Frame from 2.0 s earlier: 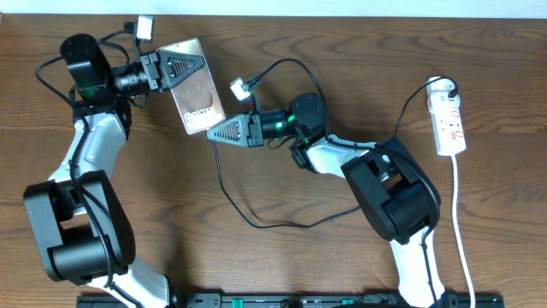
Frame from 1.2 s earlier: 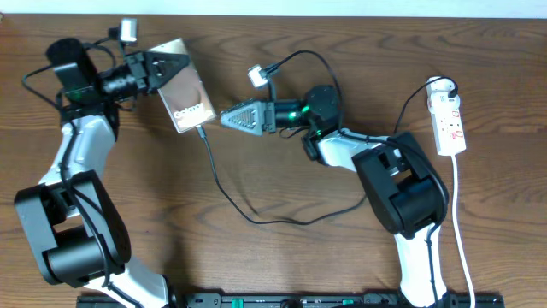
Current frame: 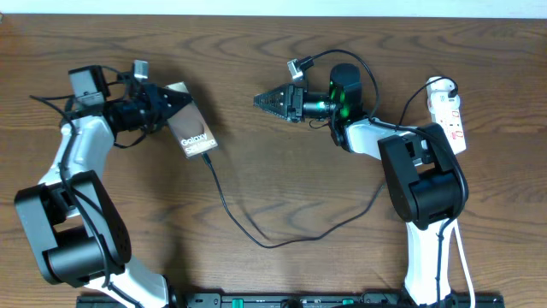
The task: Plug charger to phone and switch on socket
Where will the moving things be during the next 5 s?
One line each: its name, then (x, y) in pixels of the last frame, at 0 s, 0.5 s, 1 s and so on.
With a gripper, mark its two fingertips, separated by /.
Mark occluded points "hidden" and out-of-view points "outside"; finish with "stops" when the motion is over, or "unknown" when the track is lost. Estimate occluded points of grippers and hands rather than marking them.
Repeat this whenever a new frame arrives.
Galaxy smartphone: (187, 121) (203, 126) (205, 133) (210, 142) (212, 149) (216, 150) (215, 150) (213, 146) stops
black charger cable: (345, 222) (355, 226) (359, 226) (363, 229) (365, 231) stops
robot's left gripper: (190, 99)/(190, 98) (203, 107)/(204, 106) (205, 114)/(205, 113) (209, 129)/(210, 128) (209, 136)/(209, 135) (215, 137)/(216, 136) (214, 137)/(215, 136) (211, 131)/(212, 130) (210, 131)/(212, 129) (209, 131)/(213, 127) (205, 130)/(217, 120)
robot's right gripper: (256, 100)/(263, 106) (258, 109)/(272, 115) (280, 102)/(310, 105) (296, 98)/(331, 100) stops

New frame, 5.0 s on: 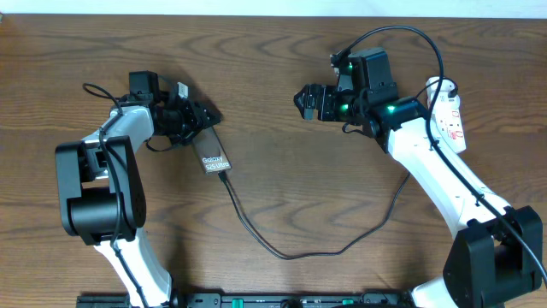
robot's left gripper: (205, 130)/(217, 120) (203, 131)/(219, 118) (203, 133)/(219, 119) (200, 136)/(217, 122) (200, 138)/(216, 124) (196, 144)/(214, 129) (192, 148)/(211, 133) (191, 150)/(210, 134) (190, 152)/(209, 137) (187, 155)/(208, 141) (185, 115)/(212, 102)

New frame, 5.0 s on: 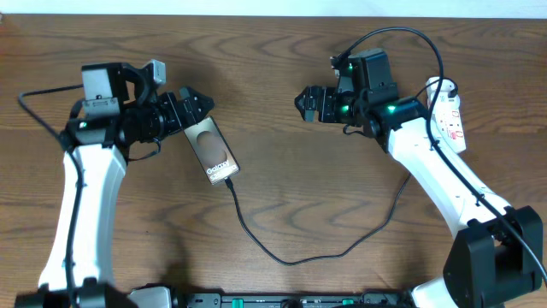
robot's right gripper: (298, 101)/(333, 103) (393, 79)/(431, 96) (505, 101)/(534, 132) (503, 91)/(529, 115) (446, 109)/(472, 117) (437, 103)/(467, 109) (432, 99)/(461, 106) (428, 99)/(457, 109) (425, 101)/(454, 111) (423, 102)/(452, 113) (423, 102)/(453, 116)

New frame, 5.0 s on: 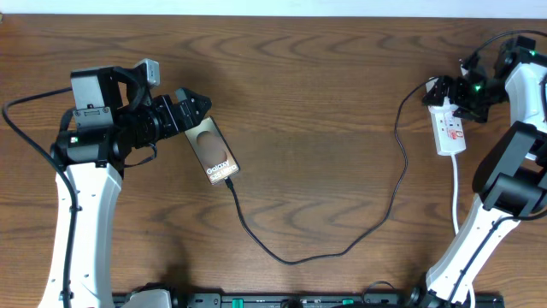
robot's left gripper: (179, 113)/(210, 101) (179, 113)/(210, 101) (179, 113)/(210, 101) (179, 113)/(210, 101) (179, 113)/(210, 101) (179, 114)/(210, 102) (150, 130)/(195, 123) (128, 145)/(175, 146) (136, 170)/(177, 166) (133, 180)/(174, 172) (133, 179)/(174, 172)
robot's right gripper: (423, 102)/(453, 116) (433, 124)/(465, 141) (442, 123)/(476, 141) (478, 105)/(522, 124) (489, 97)/(537, 119) stops

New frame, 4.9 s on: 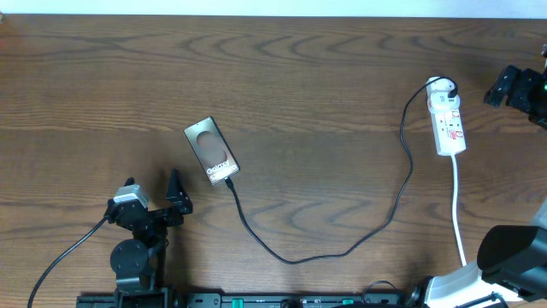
robot's right gripper: (489, 97)/(536, 119) (489, 97)/(536, 119) (489, 88)/(536, 109) (430, 73)/(476, 78) (410, 130)/(457, 130) (398, 166)/(443, 165) (402, 174)/(448, 175) stops

